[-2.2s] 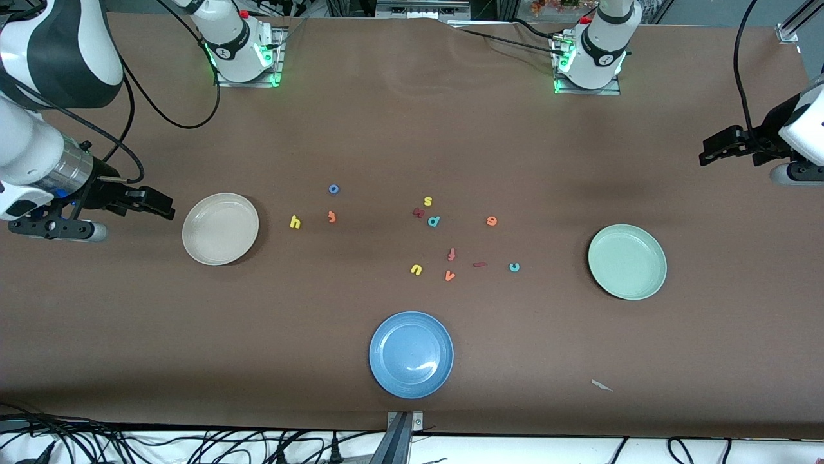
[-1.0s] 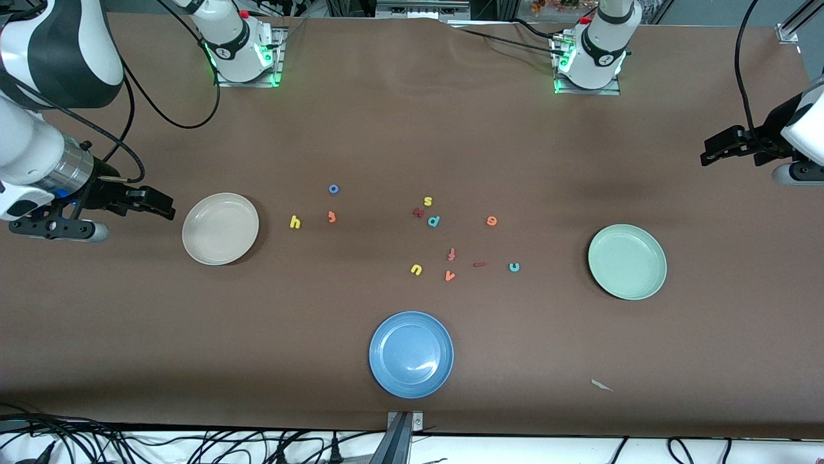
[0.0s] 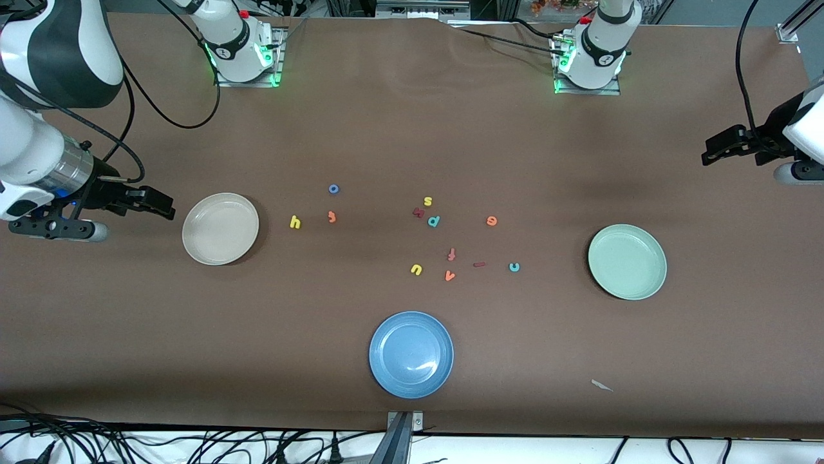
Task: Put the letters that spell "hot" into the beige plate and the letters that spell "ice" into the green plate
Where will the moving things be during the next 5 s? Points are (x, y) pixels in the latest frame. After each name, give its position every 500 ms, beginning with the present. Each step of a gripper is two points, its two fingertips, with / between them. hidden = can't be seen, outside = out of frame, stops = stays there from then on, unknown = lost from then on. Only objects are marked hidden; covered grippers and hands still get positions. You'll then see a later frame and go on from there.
robot's right gripper: (128, 213)/(172, 216) (128, 213)/(172, 216) (128, 213)/(172, 216) (129, 213)/(172, 216) (127, 213)/(171, 216) (131, 213)/(175, 215) (138, 212)/(182, 215) (176, 209)/(219, 214) (218, 215)/(259, 218) (242, 216)/(280, 219) (262, 217)/(296, 219)

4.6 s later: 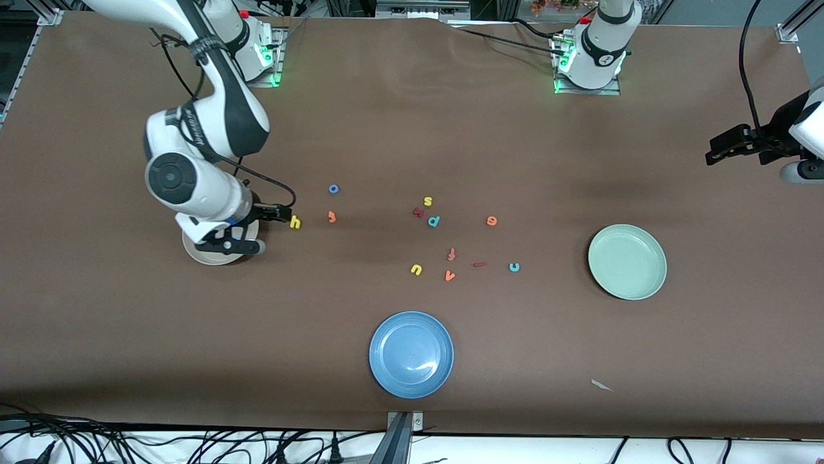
yellow letter h: (295, 222) (295, 222) (295, 222) (295, 222) (295, 222) (295, 222) hidden hidden (218, 229) hidden hidden
robot's left gripper: (708, 160)/(758, 159) (697, 167)/(746, 168) (645, 207)/(690, 210) (586, 239)/(627, 240) (524, 238)/(561, 235) (493, 227)/(527, 224) (480, 226)/(512, 223) (477, 223)/(505, 220) (477, 221)/(500, 219) stops
robot's right gripper: (246, 216)/(283, 218) (263, 218)/(297, 220) (276, 220)/(306, 222) (284, 222)/(305, 223) (290, 221)/(304, 222) (293, 223)/(302, 224) (260, 217)/(270, 219) (201, 222)/(211, 222) (201, 226)/(222, 226) (192, 231)/(229, 231) (219, 225)/(256, 227)

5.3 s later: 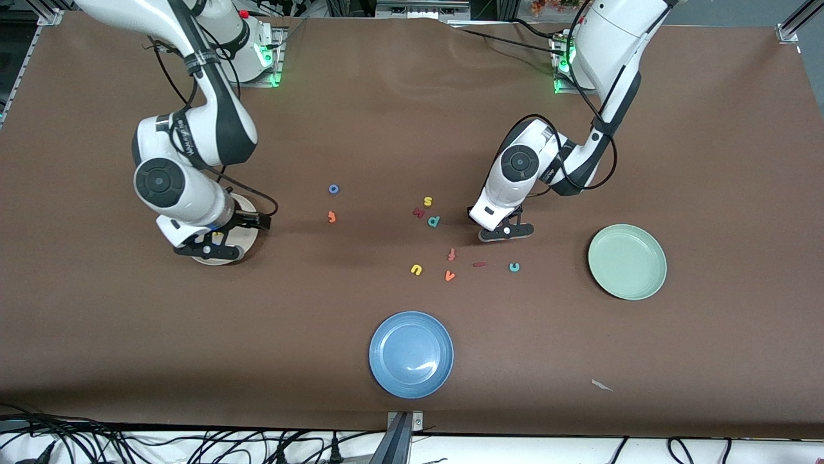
robot's left gripper: (482, 221)/(494, 220) (483, 221)/(493, 220) (493, 224)/(503, 222) (541, 234)/(552, 233) (598, 244)/(609, 245) (628, 245)/(639, 247) (620, 248)/(650, 254) (613, 249)/(649, 257) (571, 248)/(607, 252) (535, 253)/(570, 252) (516, 260)/(550, 256)
robot's right gripper: (226, 222)/(263, 226) (261, 205)/(298, 211) (285, 197)/(321, 204) (306, 196)/(340, 204) (321, 192)/(354, 200) (327, 192)/(359, 200) (331, 189)/(363, 197) (326, 190)/(357, 196) (314, 184)/(344, 189) (316, 186)/(345, 189) (320, 187)/(341, 189)

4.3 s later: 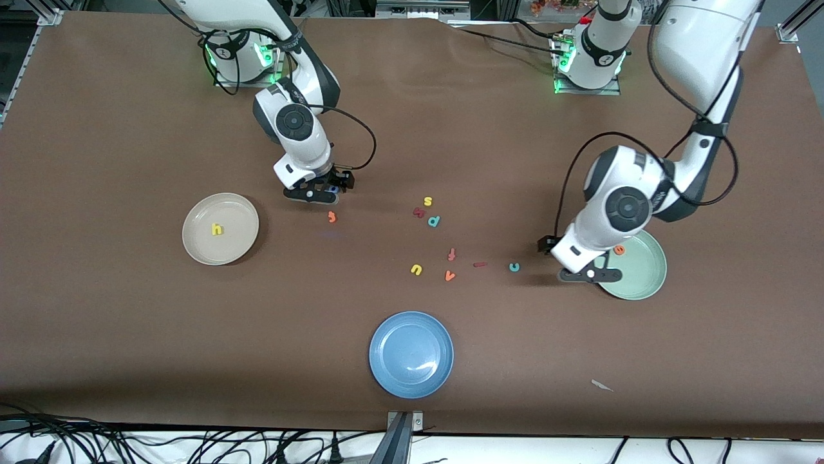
robot's left gripper: (548, 250)/(584, 251) (519, 258)/(554, 255) (513, 261)/(547, 257) (506, 263)/(537, 259) (505, 264)/(529, 261) (507, 266)/(523, 264) (508, 266)/(518, 264) (509, 267)/(519, 265) (517, 272)/(527, 270) (564, 269)/(575, 269) (598, 261)/(609, 262)
robot's right gripper: (315, 185)/(344, 189) (318, 187)/(343, 189) (323, 190)/(341, 191) (328, 191)/(337, 192) (321, 192)/(331, 193) (257, 214)/(267, 214) (222, 222)/(232, 221) (218, 224)/(242, 221) (261, 212)/(293, 212) (309, 209)/(341, 211) (323, 216)/(351, 214)

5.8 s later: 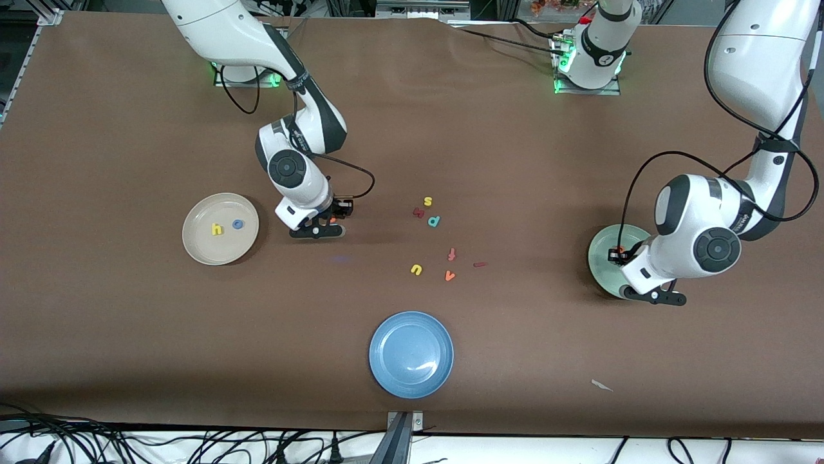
orange letter t: (332, 217) (332, 217) (284, 219) (256, 218) (227, 218) hidden hidden hidden hidden hidden (223, 218)
robot's left gripper: (617, 260)/(628, 261) (619, 260)/(630, 262) (615, 258)/(632, 261) (604, 257)/(639, 261) (553, 255)/(587, 248) (513, 260)/(540, 241) (494, 272)/(512, 244) (481, 276)/(492, 245) (477, 273)/(484, 242) stops
robot's right gripper: (327, 216)/(343, 215) (332, 217)/(338, 216) (278, 216)/(285, 216) (214, 213)/(221, 213) (211, 215)/(225, 214) (195, 223)/(230, 219) (194, 223)/(230, 220) (195, 223)/(231, 220) (193, 229)/(229, 226) (181, 238)/(220, 233) (156, 233)/(198, 232)

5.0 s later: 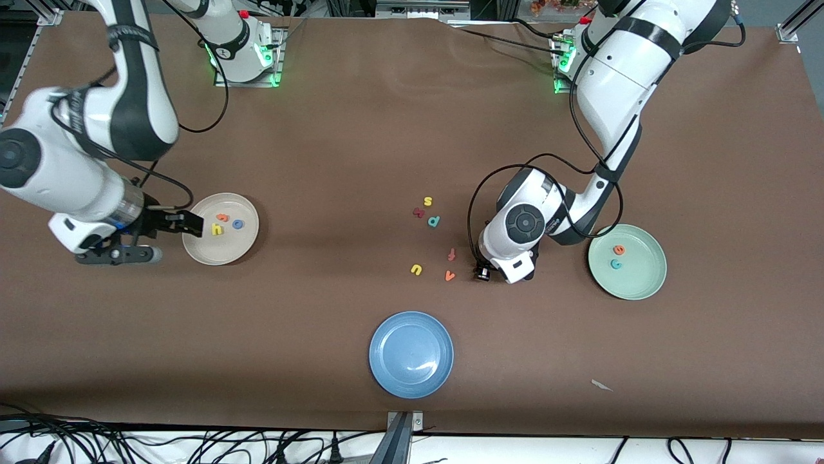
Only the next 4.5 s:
robot's left gripper: (476, 270)/(480, 247) (476, 268)/(479, 253) (476, 265)/(478, 258) (478, 264)/(479, 261) (487, 260)/(489, 256) (525, 250)/(528, 247) (575, 256)/(579, 255) (620, 259)/(625, 259) (639, 259)/(659, 259) (637, 262)/(676, 261)
robot's right gripper: (157, 234)/(199, 233) (132, 223)/(176, 223) (129, 222)/(174, 223) (130, 222)/(174, 224) (132, 222)/(177, 224) (133, 223)/(177, 224) (122, 218)/(165, 224) stops

